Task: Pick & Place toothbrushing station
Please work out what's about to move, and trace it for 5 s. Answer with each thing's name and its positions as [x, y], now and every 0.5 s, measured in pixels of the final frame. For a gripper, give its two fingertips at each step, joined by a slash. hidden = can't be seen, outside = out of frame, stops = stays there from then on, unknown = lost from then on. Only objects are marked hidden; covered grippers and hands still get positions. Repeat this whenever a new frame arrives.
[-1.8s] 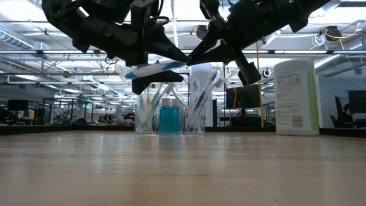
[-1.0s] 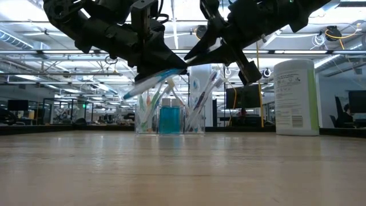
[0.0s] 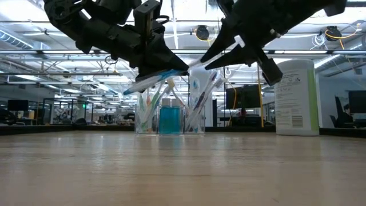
blue and white toothbrush: [162, 76] [162, 56] [162, 37] [150, 46] [154, 73] [152, 85] [148, 93] [145, 97] [144, 97] [148, 98] [148, 98]
clear toothbrush organizer with contents: [170, 116] [170, 116] [170, 116] [170, 116] [170, 116] [165, 116] [160, 116] stops
robot's left gripper: [186, 69]/[187, 68] [185, 45]/[186, 44] [170, 25]/[171, 24] [150, 38]/[150, 38] [162, 61]/[163, 61] [161, 78]/[162, 78] [149, 90]/[151, 90] [143, 92]/[148, 92] [140, 88]/[151, 88] [132, 63]/[145, 62] [131, 52]/[144, 50]
robot's right gripper: [207, 67]/[204, 62] [216, 46]/[214, 40] [221, 47]/[218, 41] [220, 47]/[218, 42] [211, 54]/[209, 49] [212, 55]/[210, 50] [212, 55]/[210, 50] [212, 55]/[210, 50] [209, 59]/[208, 55] [206, 60]/[205, 58] [227, 81]/[226, 79]

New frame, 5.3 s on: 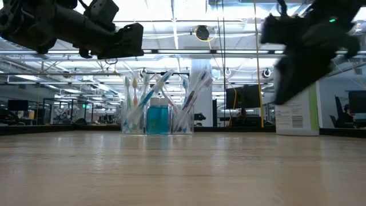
gray and white toothbrush: hidden hidden hidden hidden hidden [359, 113] [302, 92] [225, 46] [188, 59] [182, 86] [184, 94]
robot's left gripper: [131, 54]/[144, 52] [131, 54]/[144, 53] [132, 54]/[144, 53] [132, 55]/[144, 54] [132, 55]/[144, 53] [132, 55]/[144, 54] [138, 54]/[150, 51] [137, 43]/[148, 41] [139, 11]/[142, 5] [127, 17]/[126, 11] [128, 27]/[127, 22]
robot's right gripper: [277, 99]/[273, 100] outside outside outside outside outside [276, 68]/[276, 69] [218, 17]/[219, 18] [191, 47]/[191, 47] [185, 74]/[186, 74] [187, 87]/[189, 87]

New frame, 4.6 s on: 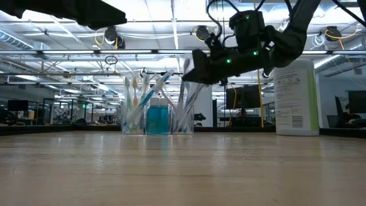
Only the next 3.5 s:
robot's left gripper: [127, 20]/[126, 14] [128, 27]/[127, 22] [126, 35]/[126, 29] [120, 13]/[117, 2] [97, 14]/[87, 4] [91, 29]/[81, 20] [92, 46]/[83, 38] [92, 51]/[83, 43]
robot's right gripper: [187, 79]/[187, 79] [187, 87]/[189, 88] [199, 85]/[203, 86] [228, 40]/[228, 43] [280, 16]/[274, 21] [309, 16]/[300, 22] [313, 20]/[303, 26] [312, 31]/[302, 36]

